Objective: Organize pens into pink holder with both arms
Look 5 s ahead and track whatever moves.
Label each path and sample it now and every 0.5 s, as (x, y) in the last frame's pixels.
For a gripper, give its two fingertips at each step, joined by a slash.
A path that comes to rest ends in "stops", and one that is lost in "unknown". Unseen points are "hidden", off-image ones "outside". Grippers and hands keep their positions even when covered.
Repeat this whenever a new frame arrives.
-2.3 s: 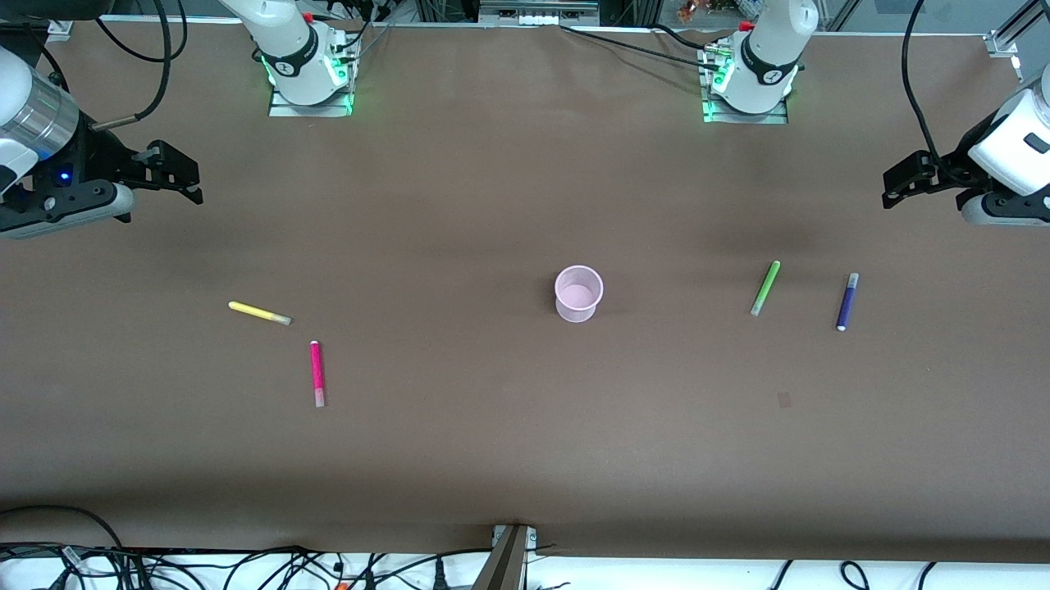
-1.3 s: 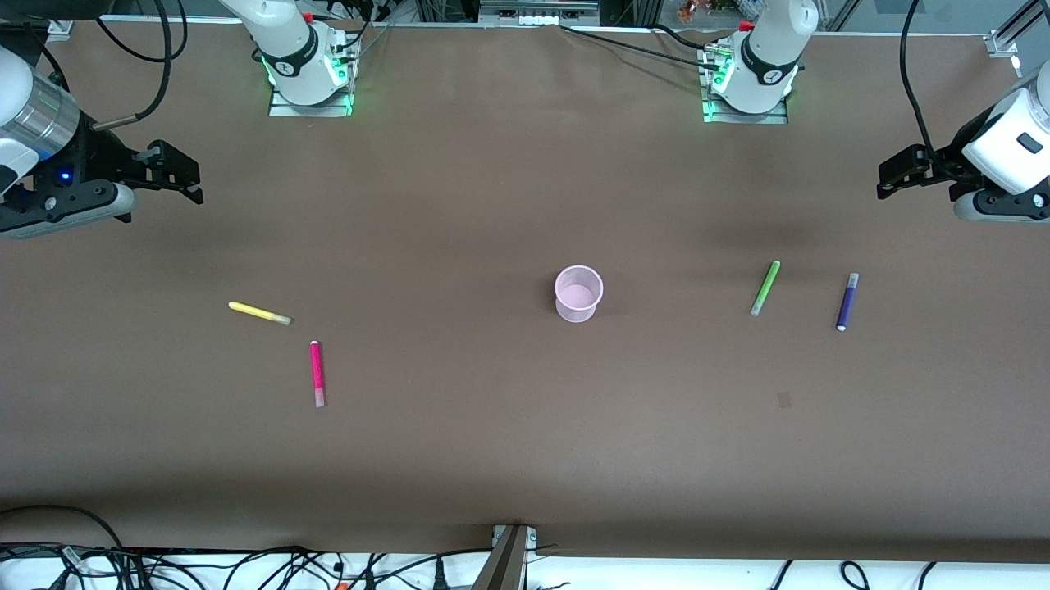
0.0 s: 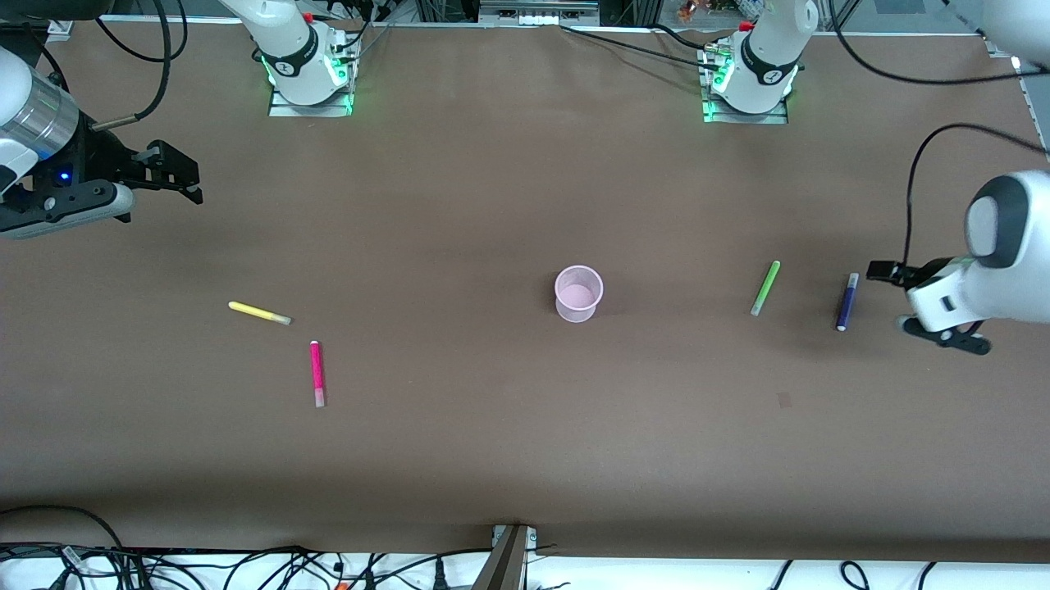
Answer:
purple pen: (847, 302) (847, 302) (847, 302) (848, 302) (850, 304) (851, 306) (847, 306) (734, 294) (650, 287) (616, 287) (583, 287)
robot's left gripper: (872, 273)/(921, 288) (846, 293)/(887, 315) (843, 309)/(882, 333) (830, 309)/(862, 330) (842, 319)/(849, 324) (838, 321)/(845, 326) (831, 321)/(839, 327) (714, 302)/(719, 310) (606, 294)/(610, 304) (558, 307)/(561, 316) (553, 293)/(556, 304)
robot's right gripper: (131, 217)/(197, 200) (131, 217)/(197, 200) (133, 223)/(198, 206) (135, 249)/(200, 232) (181, 280)/(239, 263) (200, 295)/(252, 281) (206, 299)/(257, 285) (219, 294)/(271, 291) (240, 306)/(290, 302) (277, 336)/(321, 333) (291, 336)/(331, 333)

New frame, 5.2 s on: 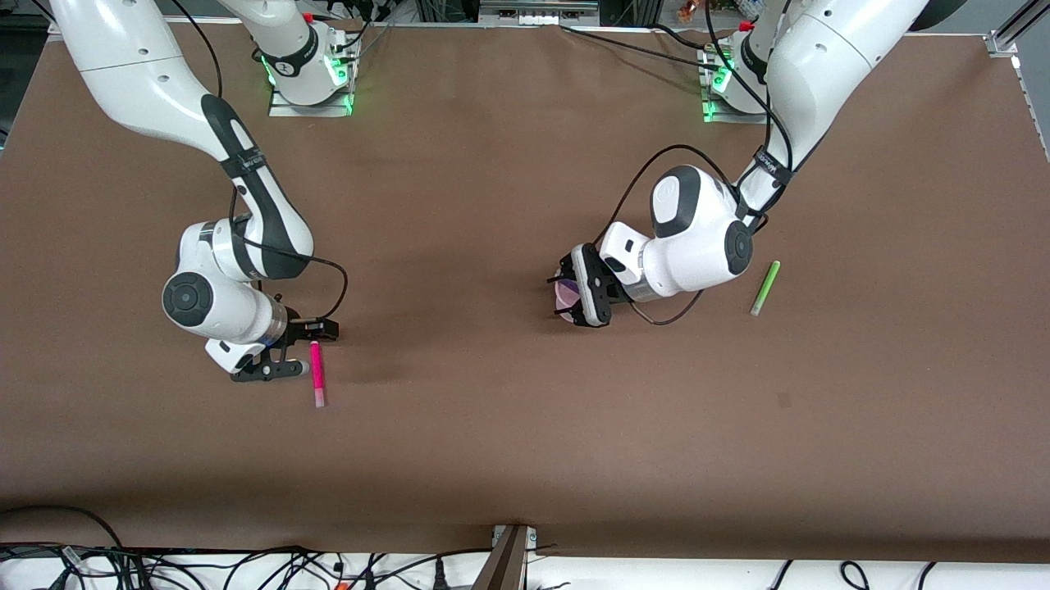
pink pen: (317, 374) (317, 374) (317, 374) (331, 363) (348, 351) (405, 324) (485, 290) (554, 269) (591, 260) (598, 262) (601, 268)
robot's left gripper: (552, 283)/(558, 309) (547, 253)/(565, 300) (639, 235)/(668, 277) (750, 236)/(805, 265) (881, 228)/(952, 241) (923, 178)/(997, 185) (914, 193)/(984, 200) (917, 201)/(989, 208) stops
robot's right gripper: (292, 340)/(331, 336) (298, 347)/(326, 343) (305, 347)/(320, 345) (311, 346)/(319, 345) (329, 324)/(337, 324) (409, 288)/(417, 291) (505, 255)/(511, 261) (589, 245)/(591, 254) (625, 244)/(627, 253) (630, 249)/(630, 258) (633, 256)/(634, 265)

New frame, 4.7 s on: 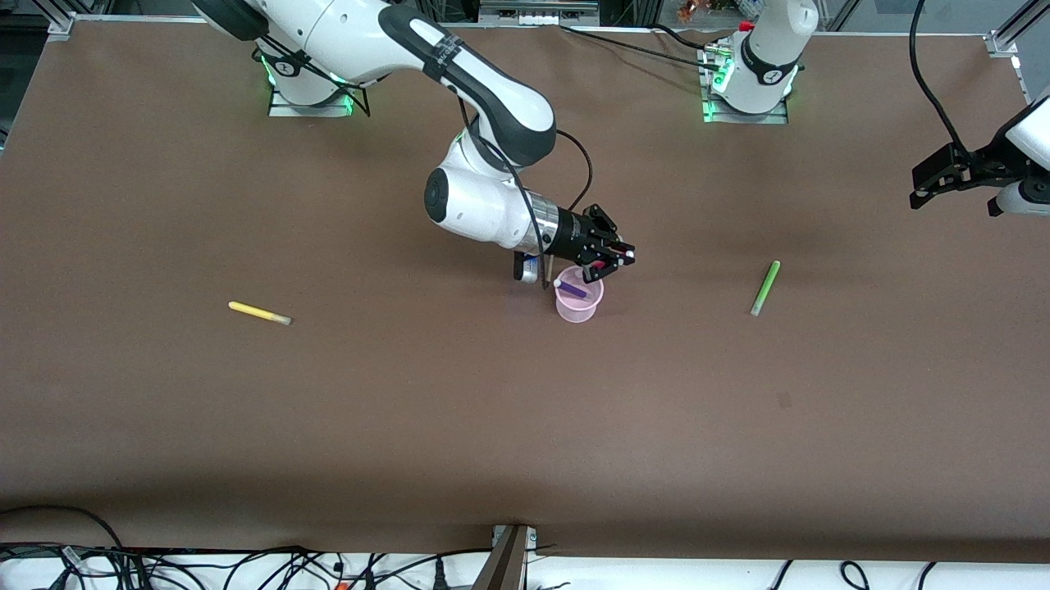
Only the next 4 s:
pink pen: (599, 264) (602, 271) (595, 278) (589, 286) stops
robot's right gripper: (630, 252)/(631, 261) (634, 258)/(634, 267) (630, 263)/(630, 272) (627, 265)/(628, 283) (618, 260)/(621, 301) (577, 269)/(594, 311) (491, 272)/(526, 299) (370, 257)/(417, 264) (222, 219)/(280, 217)

